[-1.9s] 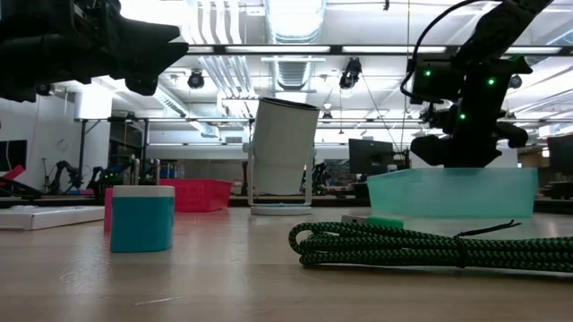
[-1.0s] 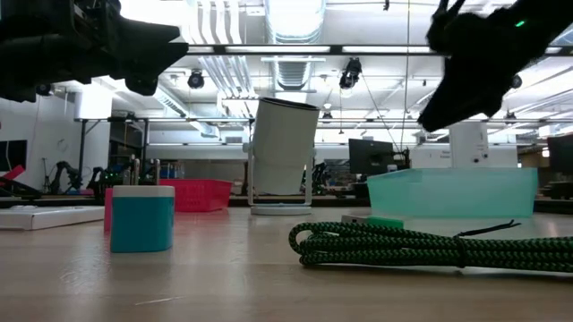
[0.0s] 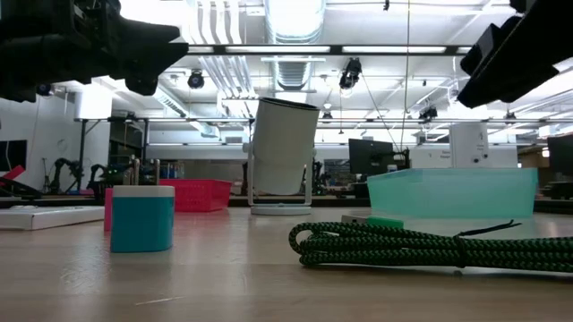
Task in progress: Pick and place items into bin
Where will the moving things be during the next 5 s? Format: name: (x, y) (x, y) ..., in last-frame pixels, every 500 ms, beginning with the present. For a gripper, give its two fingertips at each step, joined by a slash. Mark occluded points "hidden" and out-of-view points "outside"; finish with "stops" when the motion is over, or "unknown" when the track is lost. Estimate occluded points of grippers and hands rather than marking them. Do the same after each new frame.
green braided USB cable: (448, 248) (448, 248) (448, 248) (448, 248) (448, 248) (461, 250) (465, 250) (464, 250) (439, 224) (460, 193) (474, 158)
robot's right gripper: (482, 89)/(465, 105) (474, 73)/(444, 89) (472, 140)/(435, 144) (515, 183)/(460, 184) outside/(540, 209) outside outside outside outside (560, 188)/(559, 188) (549, 149)/(549, 149)

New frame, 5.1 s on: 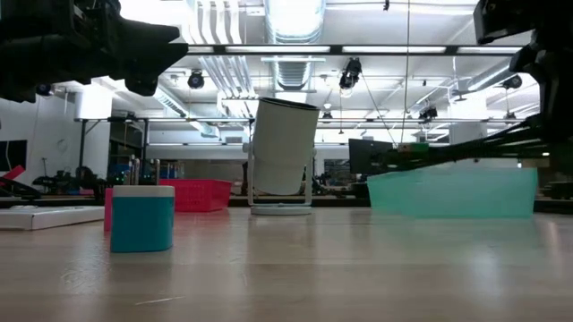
green braided USB cable: (475, 150) (448, 110) (446, 107) (444, 105) (441, 128) (437, 152) (435, 176) (441, 199) (445, 203) stops
robot's right gripper: (550, 143)/(550, 143) (499, 114)/(498, 114) (464, 91)/(464, 90) (475, 116)/(475, 115) (471, 131)/(471, 131) (453, 149)/(454, 149) (452, 175)/(452, 175) (439, 187)/(439, 187) (431, 183)/(438, 181) (404, 161)/(414, 161) (422, 139)/(423, 144)

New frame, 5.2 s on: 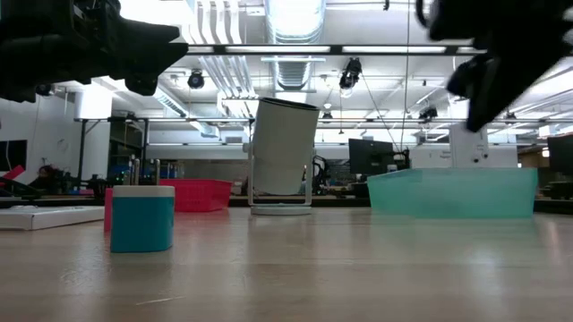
black USB cable: hidden hidden hidden hidden hidden hidden hidden (562, 161) (504, 136) (458, 119) (442, 117)
robot's right gripper: (481, 125)/(471, 133) outside outside outside outside outside outside outside (483, 124)/(483, 124) (457, 121)/(457, 121) (444, 116)/(444, 116)

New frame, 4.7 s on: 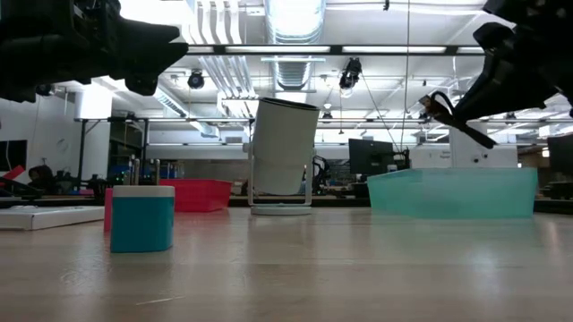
black USB cable: (455, 120) (434, 115) (430, 113) (423, 124) (415, 147) (415, 186) (423, 209) stops
robot's right gripper: (453, 117)/(453, 117) (433, 113)/(433, 113) (428, 110)/(428, 110) (419, 122)/(419, 121) (416, 126)/(416, 126) (415, 128)/(417, 123) (402, 54)/(395, 58) (441, 66)/(436, 68) (443, 55)/(442, 56) (440, 74)/(439, 74) (449, 84)/(448, 84)

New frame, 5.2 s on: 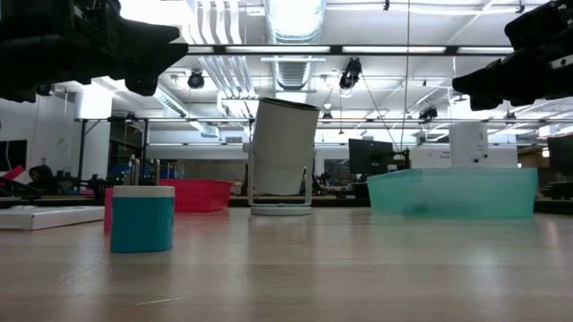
robot's left gripper: (184, 48)/(175, 36) (184, 48)/(175, 36) (185, 55)/(176, 44) (190, 64)/(180, 52) (215, 65)/(203, 53) (218, 53)/(202, 39) (188, 97)/(173, 87) (164, 100)/(147, 92) (154, 126)/(125, 117) (141, 177)/(108, 182) (152, 187)/(124, 197)
robot's right gripper: (452, 86)/(452, 86) (452, 78)/(452, 78) (451, 109)/(450, 109) (446, 112)/(446, 112) (445, 108)/(445, 108) (445, 105)/(445, 105) stops

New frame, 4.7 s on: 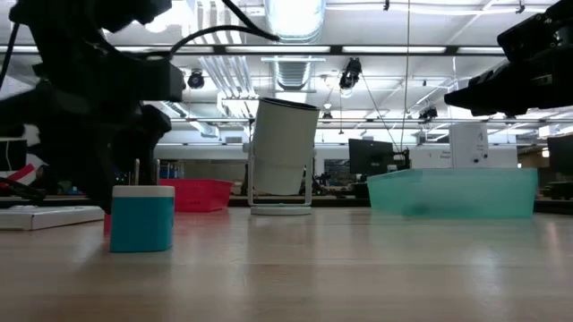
pink wall charger: (127, 207) (133, 207) (133, 207) (132, 206) (131, 206) (141, 162) (164, 137) (158, 148) hidden hidden hidden
robot's left gripper: (148, 185)/(119, 194) (150, 188)/(126, 196) (149, 187)/(135, 191) (148, 193)/(120, 201) (144, 194)/(129, 198) (148, 156)/(139, 155) (166, 135)/(162, 135) (153, 145)/(158, 146) (129, 154)/(139, 156) (135, 166)/(145, 169) (132, 179)/(143, 183)

